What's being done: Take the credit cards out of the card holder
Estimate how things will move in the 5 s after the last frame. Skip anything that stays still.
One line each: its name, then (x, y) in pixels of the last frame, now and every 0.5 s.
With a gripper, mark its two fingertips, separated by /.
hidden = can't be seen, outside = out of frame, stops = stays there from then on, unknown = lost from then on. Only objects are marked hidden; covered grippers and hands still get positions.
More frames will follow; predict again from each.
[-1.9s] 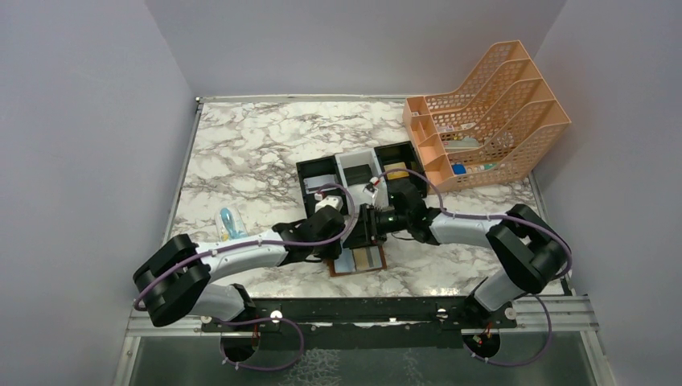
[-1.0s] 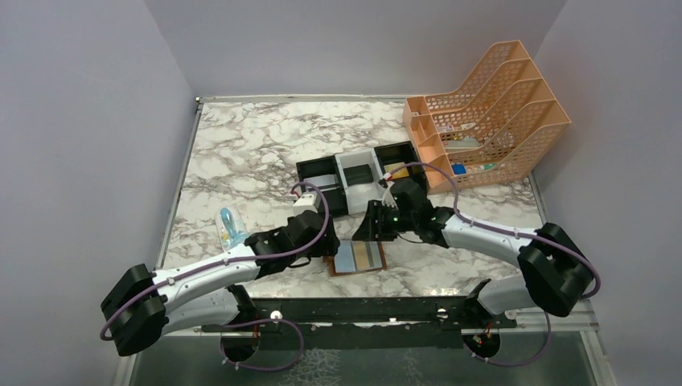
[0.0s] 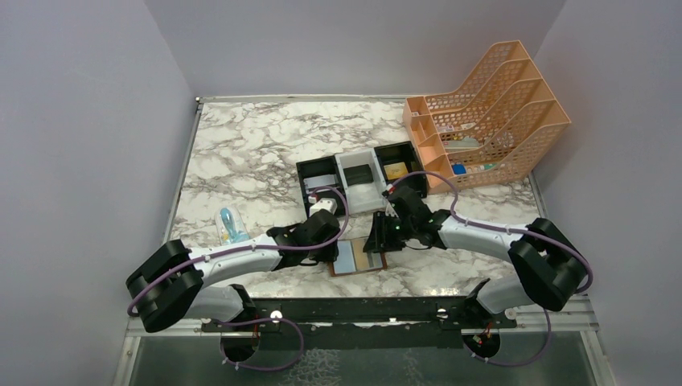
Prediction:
robot's left gripper: (330, 252)/(339, 253) (331, 254)/(336, 255) (328, 256)/(334, 256) (330, 255)/(336, 256) (335, 254)/(341, 254) (327, 248)/(337, 248) (329, 251)/(340, 252) (347, 258)/(355, 259) (345, 266)/(349, 267) stops
robot's right gripper: (365, 250)/(372, 251) (362, 250)/(369, 251) (357, 252)/(364, 253) (351, 250)/(357, 251) (344, 254)/(349, 255) (347, 247)/(353, 248) (350, 251)/(355, 251) (354, 257)/(358, 258) (356, 256)/(359, 257) stops

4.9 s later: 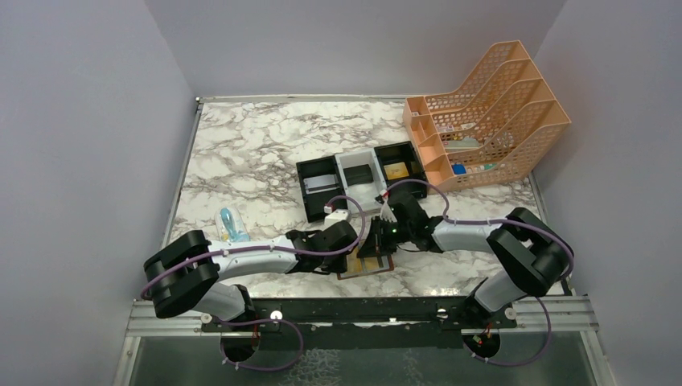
gold credit card: (364, 259) (364, 257) (365, 256) (365, 256) (365, 255) (365, 255) (369, 243) (388, 199) (393, 177) hidden (383, 183)
robot's left gripper: (343, 266)/(346, 266) (343, 266)/(346, 266) (343, 266)/(346, 266) (343, 266)/(346, 266) (343, 266)/(346, 266) (343, 266)/(346, 266) (343, 265)/(347, 266) (332, 246)/(353, 249) (305, 227)/(332, 226) (300, 230)/(327, 229) (298, 232)/(325, 232)
robot's right gripper: (359, 255)/(359, 255) (360, 257)/(361, 257) (359, 259)/(359, 259) (363, 257)/(366, 258) (357, 255)/(358, 256) (358, 256)/(358, 256) (371, 244)/(371, 244) (387, 204)/(387, 204) (403, 172)/(403, 172) (390, 177)/(390, 177) (383, 183)/(383, 183)

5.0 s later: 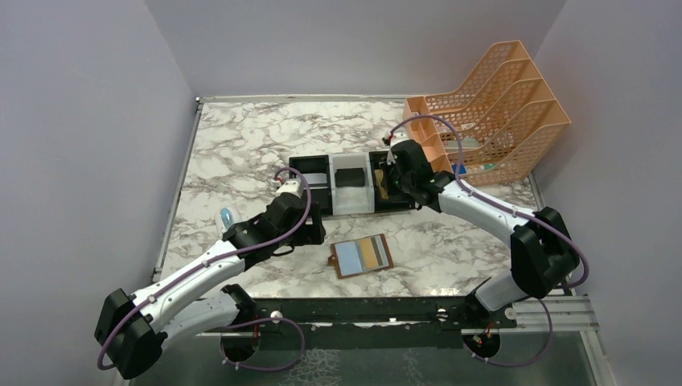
robot's left gripper: (298, 232)/(325, 232) (297, 233)/(324, 232) (295, 234)/(323, 234) (295, 234)/(323, 234) (295, 234)/(323, 234) (295, 234)/(323, 233) (296, 234)/(323, 233) (296, 234)/(323, 232) (297, 234)/(324, 232) (320, 232)/(343, 231) (346, 244)/(366, 243)
robot's right gripper: (383, 183)/(383, 183) (392, 175)/(392, 175) (390, 170)/(390, 170) (386, 179)/(386, 177) (384, 174)/(385, 171) (385, 176)/(385, 176) (387, 190)/(388, 190) (384, 182)/(384, 182) (385, 179)/(388, 179) (389, 182)/(403, 181) (383, 232)/(388, 232)

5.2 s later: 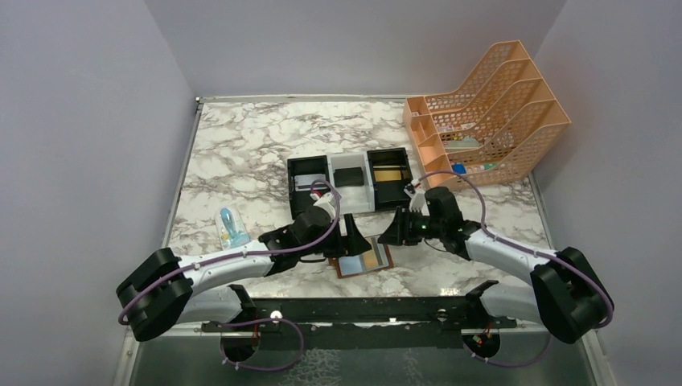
gold card with black stripe: (370, 254) (368, 254) (366, 254) (364, 255) (363, 256) (361, 256) (360, 255) (360, 255) (358, 255) stops
robot's left gripper: (352, 248)/(371, 246) (356, 255)/(368, 252) (360, 256)/(363, 255) (358, 256)/(358, 256) (355, 258)/(355, 258) (355, 257)/(355, 257) (352, 257)/(352, 257) (350, 258)/(354, 256) (355, 255)/(356, 254) (348, 256)/(348, 256) (348, 257)/(348, 257)
robot's right gripper: (379, 240)/(384, 240) (378, 251)/(380, 251) (376, 251)/(377, 251) (376, 251)/(377, 251) (377, 249)/(378, 249) (369, 254)/(371, 254) (368, 251)/(370, 251) (368, 250)/(370, 250) (368, 250)/(370, 250) (369, 250)/(370, 250) (363, 246)/(365, 245)

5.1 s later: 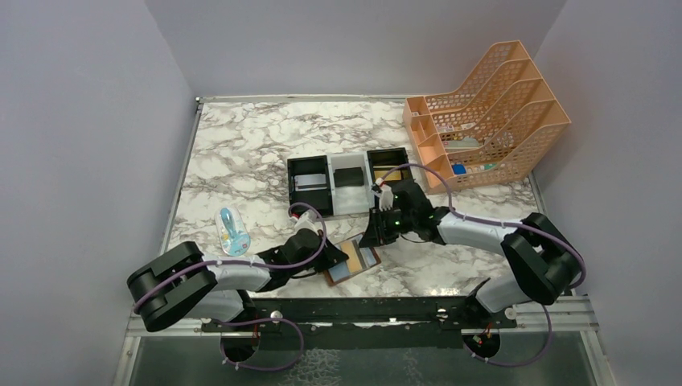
gold card with black stripe: (354, 257) (354, 257) (354, 257) (349, 258) (343, 259) (342, 259) (341, 258) (341, 258) (341, 258) (341, 258) (334, 251)
robot's right gripper: (360, 245)/(361, 245) (359, 245)/(361, 244) (358, 245)/(360, 245) (358, 245)/(360, 245) (358, 245)/(360, 244) (353, 247)/(355, 246) (350, 255)/(352, 255) (350, 255)/(352, 255) (350, 254)/(352, 254) (349, 254)/(351, 254) (353, 246)/(356, 245)

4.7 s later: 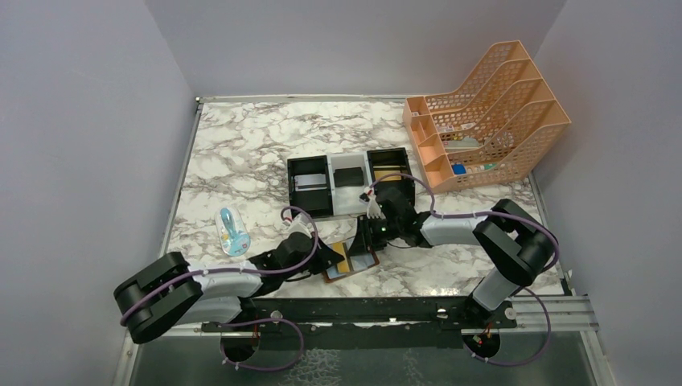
brown card holder: (350, 259) (360, 250) (360, 250) (354, 252) stops
gold card with black stripe: (341, 258) (330, 247) (329, 246) (331, 236) (333, 220) (335, 213) (337, 216) (338, 218) (340, 221) (341, 223) (350, 210)
robot's left gripper: (344, 258)/(344, 258) (332, 248)/(332, 248) (333, 246)/(333, 246) (334, 238)/(334, 238) (336, 223)/(336, 223) (337, 216)/(337, 216) (339, 216)/(339, 216) (340, 221)/(340, 221) (341, 222)/(341, 222) (340, 225)/(341, 225) (332, 229)/(341, 230)
robot's right gripper: (350, 253)/(352, 253) (360, 242)/(363, 241) (372, 233)/(387, 231) (369, 251)/(381, 249) (377, 207)/(398, 206) (364, 209)/(370, 207) (356, 218)/(357, 216) (349, 221)/(349, 220) (343, 222)/(343, 222) (343, 222)/(343, 222) (350, 212)/(350, 212)

